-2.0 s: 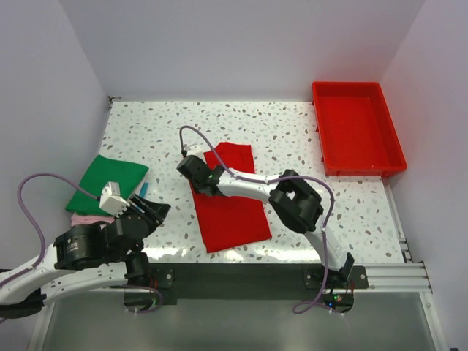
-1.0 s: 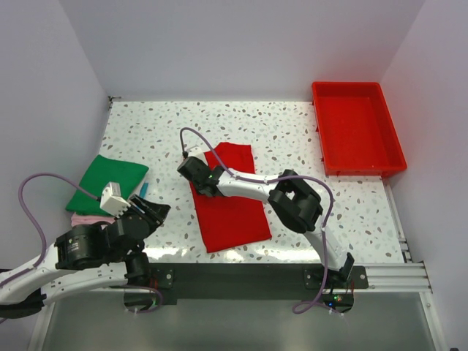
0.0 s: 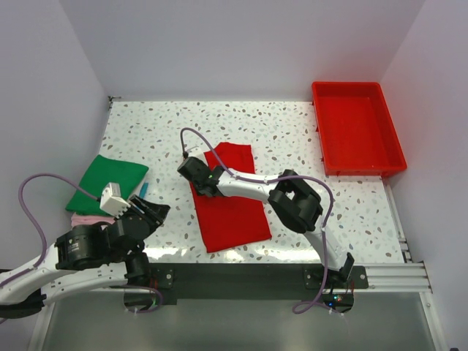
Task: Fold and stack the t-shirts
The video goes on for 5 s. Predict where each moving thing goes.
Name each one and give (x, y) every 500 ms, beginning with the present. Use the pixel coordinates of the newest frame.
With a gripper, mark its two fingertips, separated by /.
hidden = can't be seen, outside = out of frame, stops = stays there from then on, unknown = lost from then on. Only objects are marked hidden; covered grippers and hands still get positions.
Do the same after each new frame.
robot's left gripper: (159, 213)/(168, 206) (158, 214)/(167, 207) (157, 214)/(166, 207) (157, 214)/(166, 207) (157, 214)/(166, 207) (157, 214)/(166, 207) (157, 214)/(166, 207) (157, 214)/(166, 207) (156, 214)/(165, 207) (156, 214)/(165, 207) (167, 217)/(179, 210)
robot's right gripper: (203, 186)/(203, 186) (205, 182)/(205, 182) (199, 183)/(203, 182) (200, 187)/(205, 185) (203, 185)/(204, 185) (202, 186)/(207, 184) (202, 187)/(206, 185) (204, 187)/(205, 186) (203, 183)/(203, 183) (206, 189)/(206, 189) (201, 190)/(214, 186)

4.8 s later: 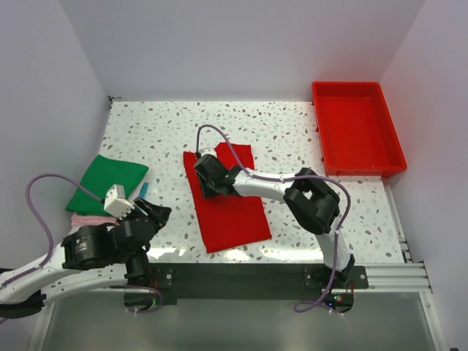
red t-shirt: (227, 196) (227, 196) (227, 196) (227, 196) (227, 195) (227, 190) (227, 179) (222, 166) (220, 164) (221, 164) (212, 158)
robot's left gripper: (159, 216)/(169, 209) (184, 230)/(198, 224) (200, 246)/(211, 242) (204, 248)/(213, 244) (210, 246)/(210, 246) (211, 245)/(211, 245) (203, 180)/(203, 180) (191, 153)/(193, 152) (174, 158)/(189, 145) (184, 180)/(202, 169) (204, 169)/(204, 169)
robot's right gripper: (204, 192)/(209, 190) (232, 181)/(248, 178) (266, 223)/(278, 222) (264, 231)/(274, 232) (266, 232)/(266, 232) (271, 237)/(271, 237) (258, 165)/(258, 165) (237, 134)/(240, 134) (239, 130)/(257, 131) (242, 147)/(258, 147) (242, 152)/(257, 152)

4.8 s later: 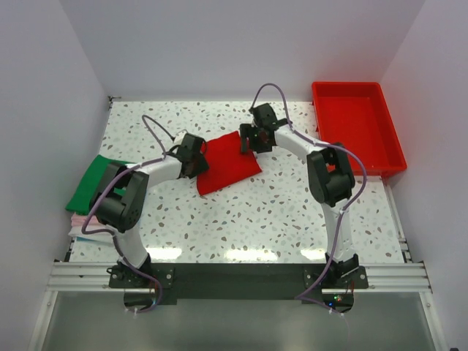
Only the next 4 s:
red t-shirt: (226, 162) (190, 151) (155, 140) (126, 141) (112, 142) (108, 153) (105, 175) (102, 182) (101, 183)
robot's left gripper: (199, 172)/(206, 168) (191, 142)/(191, 142) (134, 130)/(134, 130) (104, 128)/(104, 128) (96, 129)/(96, 129) (90, 142)/(90, 142) (83, 181)/(97, 155) (156, 163)/(179, 152) (196, 165)/(221, 161)
robot's right gripper: (242, 152)/(257, 152) (242, 144)/(259, 144) (244, 145)/(261, 146) (244, 146)/(259, 147) (243, 148)/(259, 148) (243, 152)/(259, 152) (245, 168)/(265, 167) (250, 160)/(273, 158) (267, 162)/(292, 162)

